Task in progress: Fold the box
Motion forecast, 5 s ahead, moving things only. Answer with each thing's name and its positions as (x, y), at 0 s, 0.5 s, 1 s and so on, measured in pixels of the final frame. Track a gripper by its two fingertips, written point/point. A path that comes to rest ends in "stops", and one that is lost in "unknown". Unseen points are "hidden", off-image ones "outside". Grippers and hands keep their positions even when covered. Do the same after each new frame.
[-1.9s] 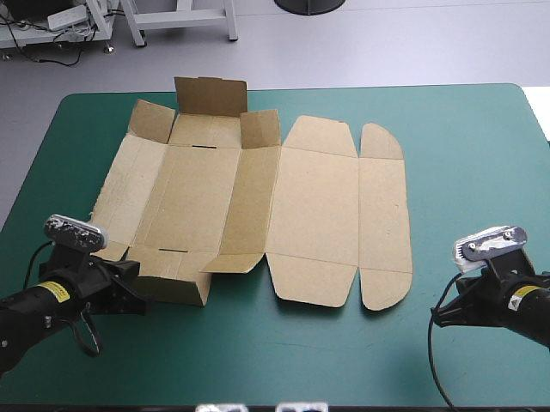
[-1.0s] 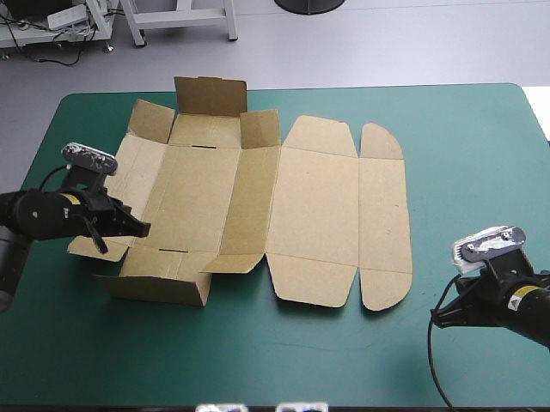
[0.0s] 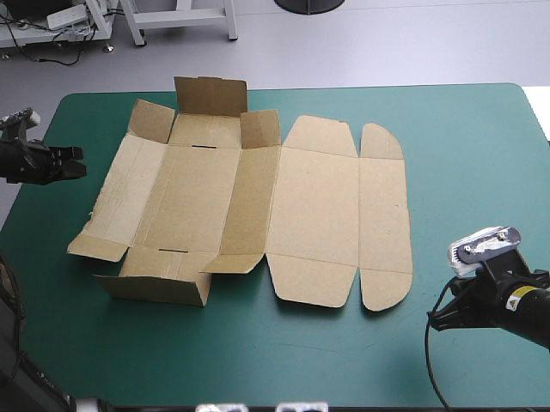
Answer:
brown cardboard box: (249, 203) (249, 203) (249, 203) (252, 203) (261, 203) (263, 203) (266, 199) (284, 162) (299, 217) (298, 261) (290, 271)
left gripper: (86, 169)/(83, 174) (103, 186)/(84, 198) (115, 195)/(98, 208) (131, 192)/(115, 203) (138, 191)/(128, 198) (146, 199)/(140, 203) (151, 193)/(148, 196) (176, 130)/(173, 133) (225, 127)/(224, 125) (248, 148)/(247, 145) (254, 164)/(254, 160)
right gripper: (450, 283)/(454, 281) (450, 286)/(454, 283) (450, 289)/(454, 287) (450, 289)/(454, 286) (450, 286)/(454, 283) (449, 287)/(453, 285) (449, 288)/(452, 286) (446, 276)/(450, 274) (453, 236)/(457, 232) (449, 197)/(454, 193) (439, 164)/(443, 161)

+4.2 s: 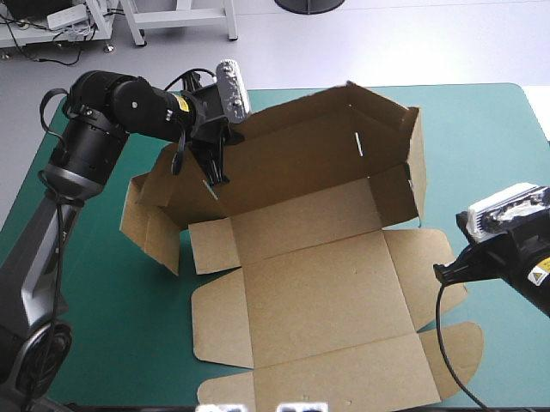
brown cardboard box: (302, 254) (295, 265) (287, 275) (282, 280) (280, 282) (279, 281) (276, 282) (273, 284) stops
left gripper: (243, 138)/(242, 135) (250, 154)/(249, 150) (256, 169)/(256, 165) (260, 175)/(260, 171) (260, 183)/(260, 179) (261, 182)/(261, 178) (262, 185)/(262, 181) (262, 191)/(262, 186) (262, 195)/(262, 191) stops
right gripper: (456, 218)/(461, 215) (446, 186)/(450, 182) (435, 153)/(440, 150) (423, 125)/(427, 121) (404, 128)/(408, 125) (388, 144)/(391, 141) (384, 175)/(388, 172) (381, 203)/(384, 199) (375, 217)/(377, 212) (371, 226)/(373, 221) (360, 249)/(382, 222)

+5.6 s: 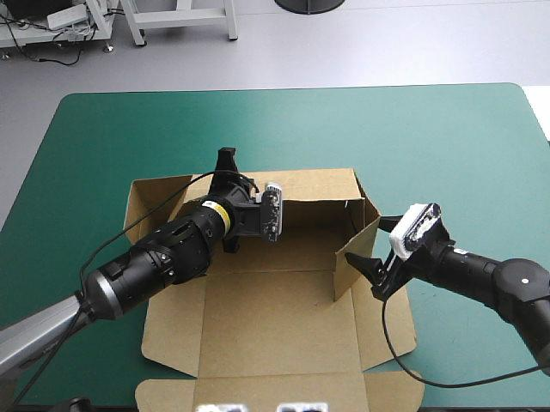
brown cardboard box: (272, 284) (275, 284) (277, 284) (278, 284) (278, 284) (278, 284) (278, 286) (278, 297) (282, 300) (306, 284) (312, 277)
left gripper: (263, 196)/(263, 191) (265, 197)/(265, 193) (268, 199)/(268, 195) (270, 200)/(270, 196) (270, 200)/(270, 196) (270, 200)/(270, 195) (271, 205)/(269, 195) (276, 225)/(270, 196) (286, 245)/(278, 209) (261, 216)/(246, 185) (184, 176)/(166, 155)
right gripper: (345, 255)/(370, 221) (342, 250)/(366, 217) (338, 245)/(363, 214) (335, 239)/(361, 210) (337, 231)/(361, 208) (344, 225)/(357, 213) (348, 220)/(354, 215) (340, 220)/(345, 215) (341, 219)/(346, 213) (358, 197)/(363, 192) (365, 186)/(371, 182)

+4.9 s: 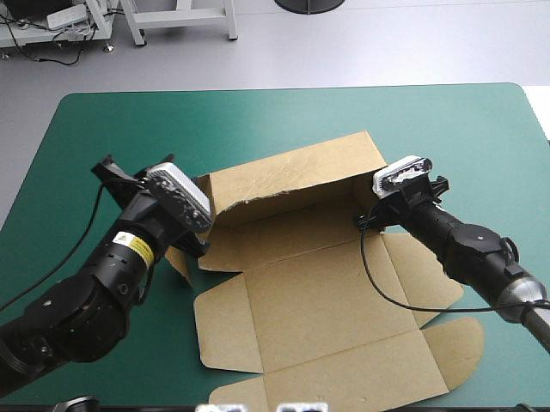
brown cardboard box: (313, 277) (309, 277) (311, 287) (315, 276) (323, 276) (331, 276) (334, 275) (332, 274) (334, 280) (335, 233) (336, 180)
left gripper: (198, 180)/(173, 155) (127, 159)/(139, 155) (98, 152)/(115, 154) (106, 162)/(117, 162) (109, 163)/(118, 164) (112, 164)/(120, 165) (115, 165)/(121, 166) (117, 165)/(123, 167) (119, 166)/(125, 167) (114, 164)/(120, 166) (102, 162)/(109, 163)
right gripper: (365, 186)/(370, 182) (366, 185)/(371, 181) (370, 200)/(376, 196) (391, 183)/(396, 180) (384, 170)/(390, 167) (377, 156)/(383, 154) (370, 169)/(385, 161) (362, 201)/(391, 187) (363, 199)/(379, 191) (386, 142)/(393, 139) (410, 93)/(416, 90)

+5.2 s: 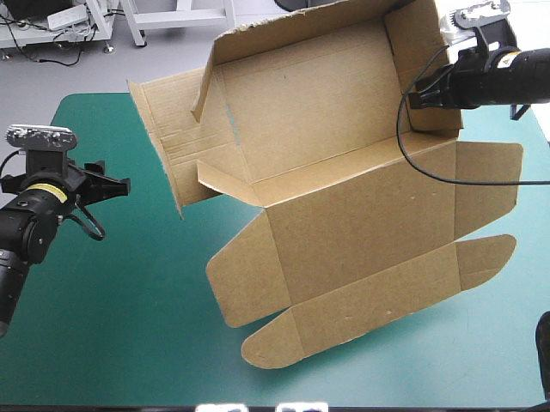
brown cardboard box: (336, 170) (330, 170) (342, 168) (345, 183) (342, 188) (321, 180) (306, 174) (303, 177) (290, 187) (276, 197) (287, 225)
left gripper: (97, 161)/(104, 162) (221, 178)/(226, 188) (228, 155)/(230, 161) (223, 151)/(228, 160) (215, 142)/(223, 153) (204, 128)/(212, 139) (195, 124)/(204, 132) (201, 125)/(212, 127) (201, 120)/(211, 120) (193, 124)/(200, 123) (194, 150)/(201, 149)
right gripper: (416, 87)/(422, 84) (413, 85)/(419, 82) (413, 87)/(419, 84) (399, 96)/(405, 93) (389, 99)/(395, 96) (371, 95)/(377, 93) (354, 94)/(360, 92) (348, 98)/(354, 95) (341, 108)/(347, 105) (335, 120)/(341, 118) (345, 144)/(351, 142)

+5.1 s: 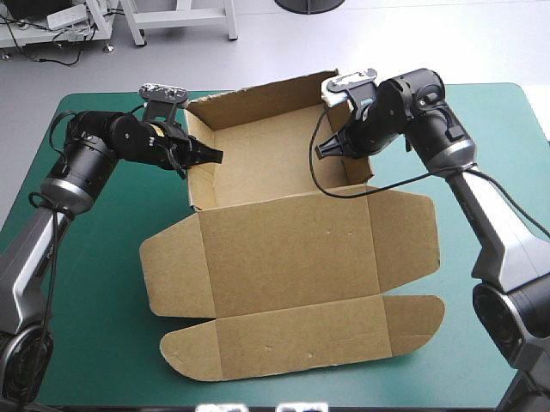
brown cardboard box: (289, 230) (284, 277) (295, 285) (299, 288) (299, 291) (297, 292) (297, 293) (297, 293) (297, 293) (297, 293) (325, 300)
left gripper: (194, 154)/(201, 154) (200, 195)/(207, 195) (214, 206)/(221, 206) (219, 209)/(226, 209) (214, 210)/(228, 213) (201, 209)/(231, 218) (191, 200)/(225, 211) (124, 170)/(156, 173) (86, 187)/(117, 189) (76, 231)/(106, 237) (76, 236)/(106, 242)
right gripper: (346, 148)/(352, 146) (345, 195)/(351, 193) (354, 204)/(360, 202) (358, 208)/(364, 206) (353, 215)/(367, 212) (342, 224)/(374, 217) (342, 220)/(378, 209) (372, 204)/(405, 188) (370, 202)/(401, 187) (346, 211)/(377, 196) (350, 203)/(359, 198)

